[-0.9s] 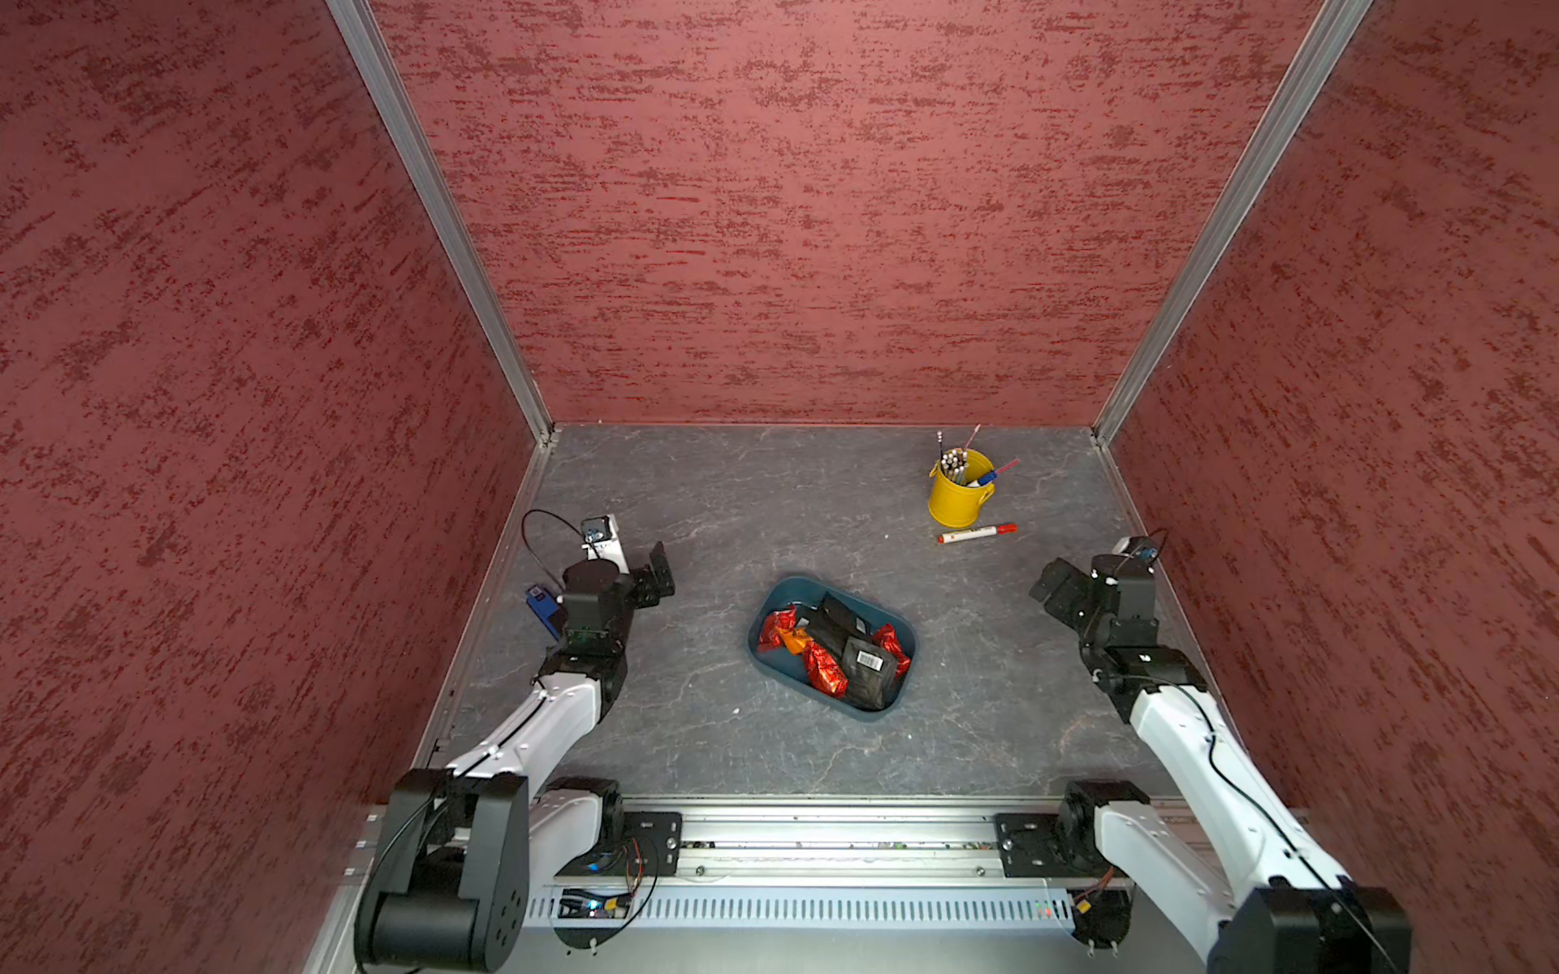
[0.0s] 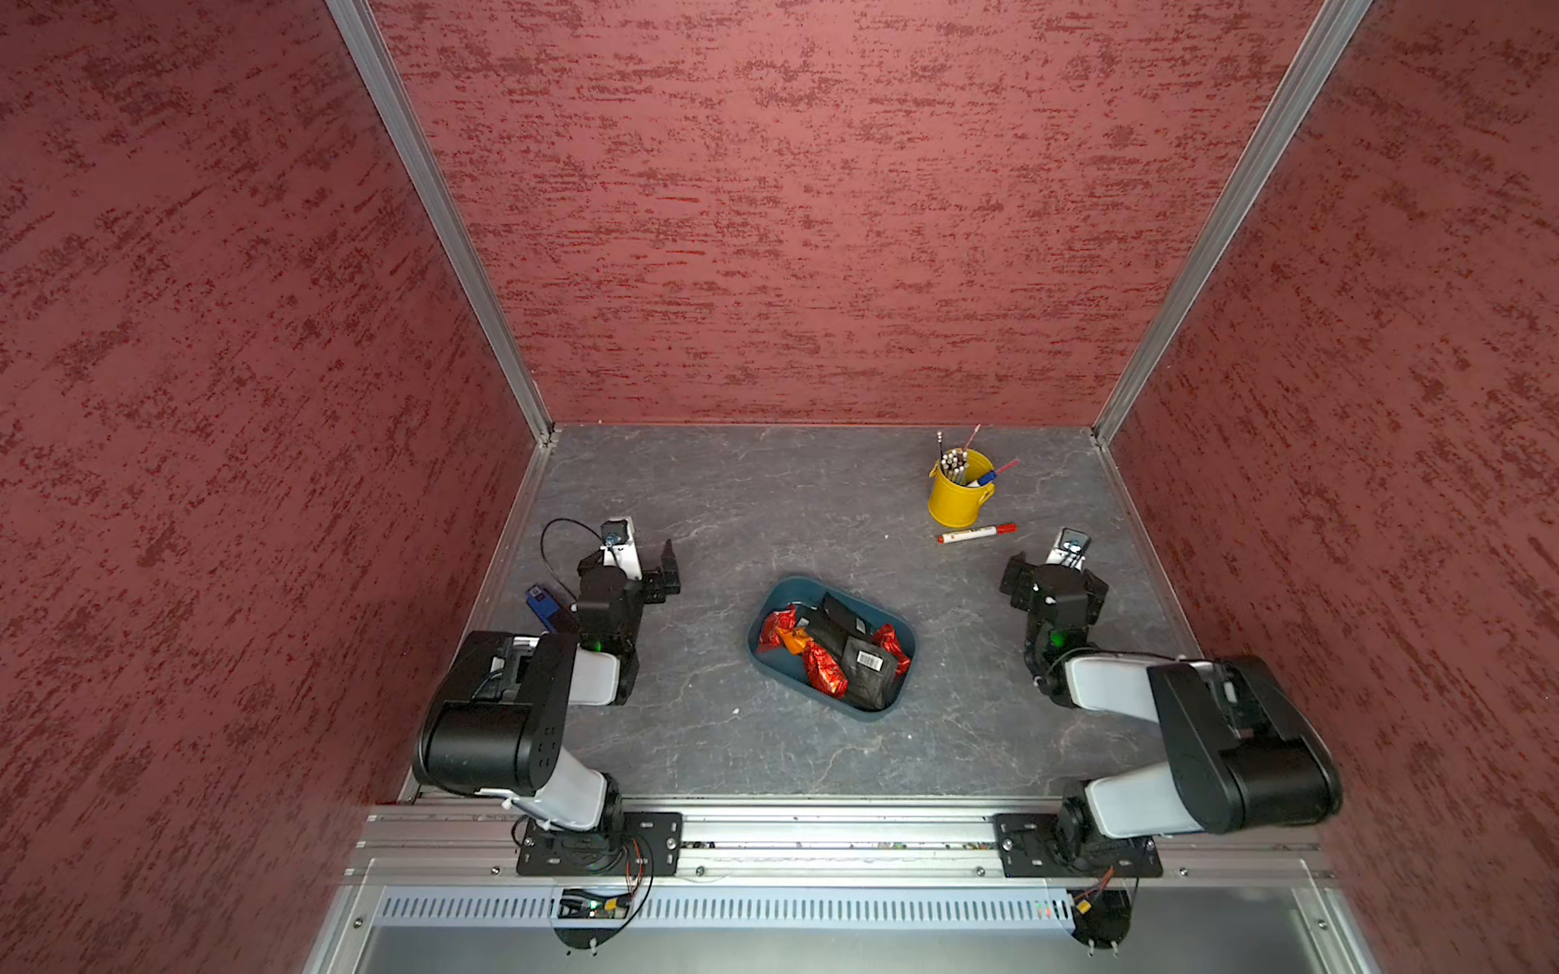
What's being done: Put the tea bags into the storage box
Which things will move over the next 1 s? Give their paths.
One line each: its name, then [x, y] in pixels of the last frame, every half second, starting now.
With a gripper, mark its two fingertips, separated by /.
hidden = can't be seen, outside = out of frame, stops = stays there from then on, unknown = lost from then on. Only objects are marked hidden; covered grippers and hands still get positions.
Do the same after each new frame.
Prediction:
robot's right gripper: [1024, 555]/[1083, 573] [987, 560]/[1049, 562] [992, 543]/[1052, 546]

